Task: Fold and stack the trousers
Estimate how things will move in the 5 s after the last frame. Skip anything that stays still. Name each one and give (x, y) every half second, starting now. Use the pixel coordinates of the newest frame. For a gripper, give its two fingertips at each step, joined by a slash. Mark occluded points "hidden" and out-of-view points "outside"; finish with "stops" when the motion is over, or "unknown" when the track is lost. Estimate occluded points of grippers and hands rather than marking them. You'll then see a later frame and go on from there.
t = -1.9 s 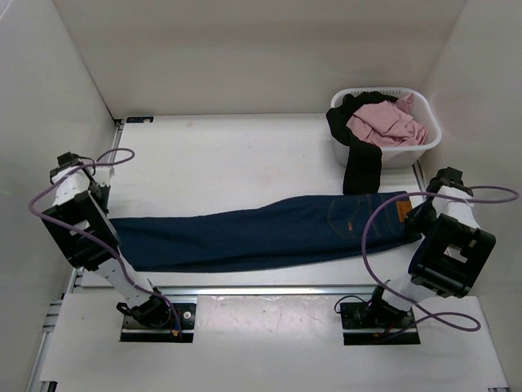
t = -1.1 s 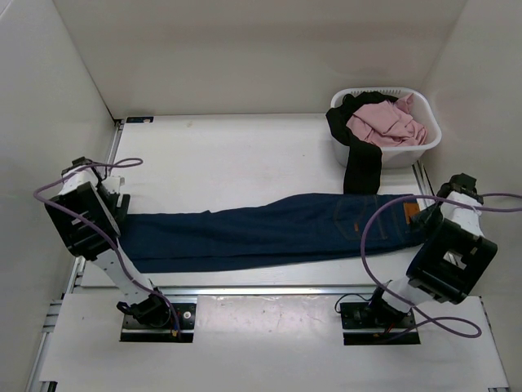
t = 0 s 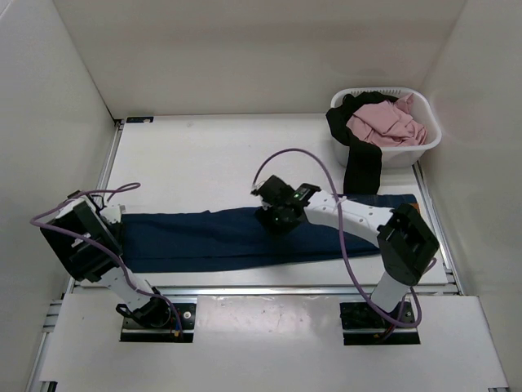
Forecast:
robot's left gripper: (119, 261)/(124, 260) (118, 258)/(123, 257) (112, 255)/(123, 253) (114, 254)/(119, 253) (115, 252)/(115, 252) (102, 253)/(120, 251) (113, 257)/(117, 257) (107, 252)/(114, 251) (104, 252)/(117, 249) (110, 253)/(117, 252) (113, 252)/(115, 252)
robot's right gripper: (272, 238)/(284, 230) (260, 250)/(269, 239) (257, 252)/(265, 241) (252, 259)/(259, 247) (253, 257)/(259, 247) (254, 256)/(257, 252) stops

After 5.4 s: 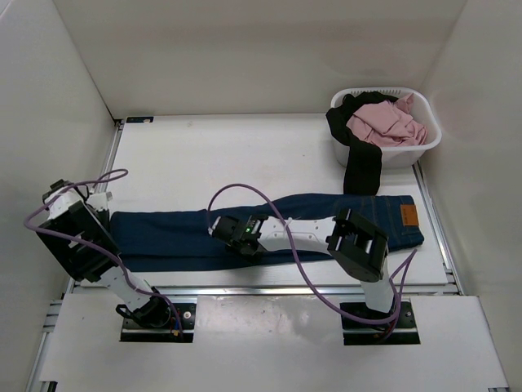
dark blue jeans: (270, 234) (270, 234) (270, 235) (269, 235) (267, 235) (267, 235) (267, 235) (267, 235) (268, 235) (264, 236) (249, 238)
robot's left gripper: (109, 248)/(111, 248) (101, 241)/(103, 241) (104, 260)/(106, 260) (103, 265)/(105, 265) (102, 266)/(106, 266) (102, 265)/(106, 265) (97, 263)/(107, 263) (96, 262)/(106, 262) (91, 264)/(104, 264) (88, 256)/(102, 256) (113, 264)/(125, 264)
robot's right gripper: (254, 257)/(257, 251) (255, 244)/(255, 244) (259, 252)/(259, 252) (257, 263)/(264, 253) (299, 230)/(299, 230) (322, 250)/(322, 250) (371, 226)/(390, 250) (396, 231)/(402, 258) (405, 235)/(405, 235) (405, 191)/(406, 192) (281, 215)/(282, 215)

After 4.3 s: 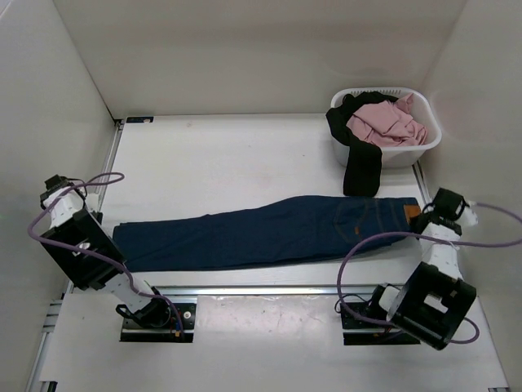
dark blue jeans: (270, 235) (255, 238) (239, 240) (229, 240) (223, 238) (216, 237) (204, 242) (193, 250) (194, 254) (198, 248) (191, 249)
robot's left gripper: (79, 252)/(94, 251) (108, 259)/(120, 259) (113, 265)/(125, 266) (105, 254)/(120, 255) (167, 241)/(176, 247) (163, 250)/(171, 254) (157, 249)/(166, 253) (154, 250)/(163, 253) (140, 230)/(153, 234) (156, 191)/(169, 198) (176, 232)/(185, 239)
robot's right gripper: (416, 228)/(417, 229) (322, 192)/(323, 192) (254, 222)/(256, 222) (275, 209)/(277, 209) (276, 196)/(278, 196) (235, 210)/(237, 210) (206, 217)/(208, 216) (183, 227)/(184, 226) (161, 263)/(177, 241) (260, 209)/(262, 209) (267, 232)/(267, 232)

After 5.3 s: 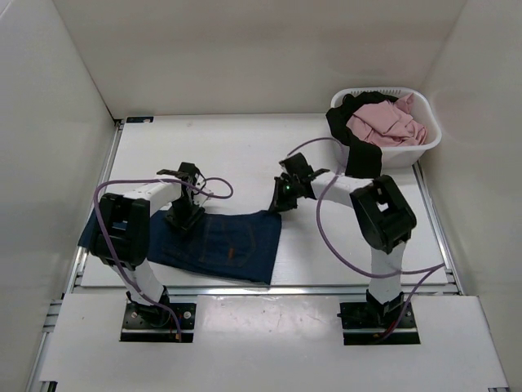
dark blue jeans: (187, 242) (183, 238) (180, 237) (208, 231) (268, 214) (292, 197) (283, 192) (267, 199) (262, 201) stops
robot's left gripper: (173, 231)/(184, 238) (167, 227)/(178, 234) (167, 223)/(179, 230) (163, 217)/(175, 223) (163, 210)/(175, 216) (170, 215)/(181, 221) (174, 210)/(186, 215) (165, 210)/(177, 214) (187, 183)/(199, 191) (197, 185)/(208, 192) (189, 177)/(203, 185)
robot's right gripper: (269, 211)/(269, 211) (288, 193)/(302, 197) (254, 238)/(269, 244) (288, 238)/(288, 238) (345, 210)/(345, 210) (334, 147)/(334, 147) (250, 182)/(250, 182) (211, 196)/(231, 200) (298, 182)/(321, 189) (305, 218)/(309, 219) (294, 222)/(317, 228)

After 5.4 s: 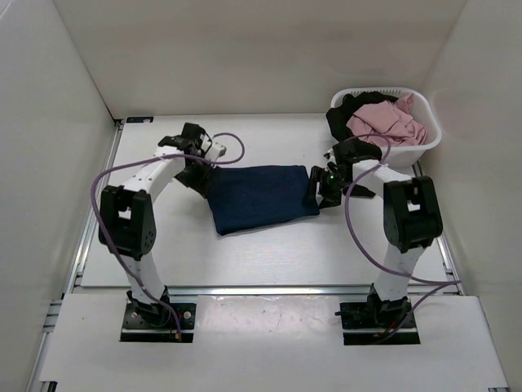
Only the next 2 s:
dark blue jeans: (261, 198) (256, 202) (257, 210) stops
robot's left gripper: (190, 188)/(206, 197) (168, 201)/(186, 208) (151, 209)/(172, 215) (103, 229)/(134, 231) (103, 236)/(134, 236)
robot's right gripper: (303, 202)/(318, 207) (301, 228)/(302, 229) (307, 216)/(329, 222) (371, 179)/(403, 189) (373, 187)/(405, 198)

